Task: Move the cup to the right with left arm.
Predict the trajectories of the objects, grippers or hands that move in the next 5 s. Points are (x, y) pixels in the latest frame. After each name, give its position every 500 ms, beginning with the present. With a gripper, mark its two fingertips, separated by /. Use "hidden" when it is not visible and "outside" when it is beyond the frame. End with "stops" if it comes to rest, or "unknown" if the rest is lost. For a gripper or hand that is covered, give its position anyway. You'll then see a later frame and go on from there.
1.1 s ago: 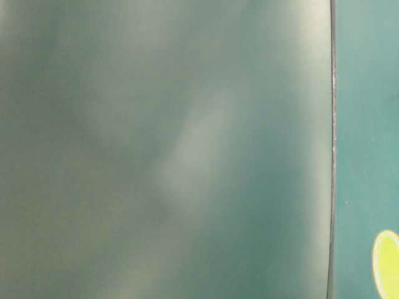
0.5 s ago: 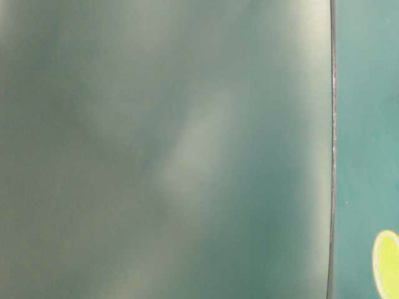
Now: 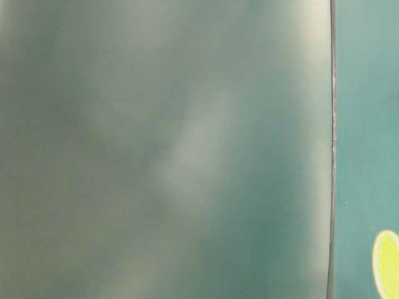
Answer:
orange-yellow plastic cup: (389, 266) (389, 266) (389, 266) (389, 260) (390, 253) (388, 245) (378, 228) (368, 212) (356, 181) (336, 89) (324, 29)
black robot gripper: outside outside outside outside outside (397, 277)/(393, 248) (392, 248)/(382, 228) (387, 218)/(370, 209) (377, 176)/(357, 175) (352, 77)/(333, 82) (339, 10)/(320, 22)

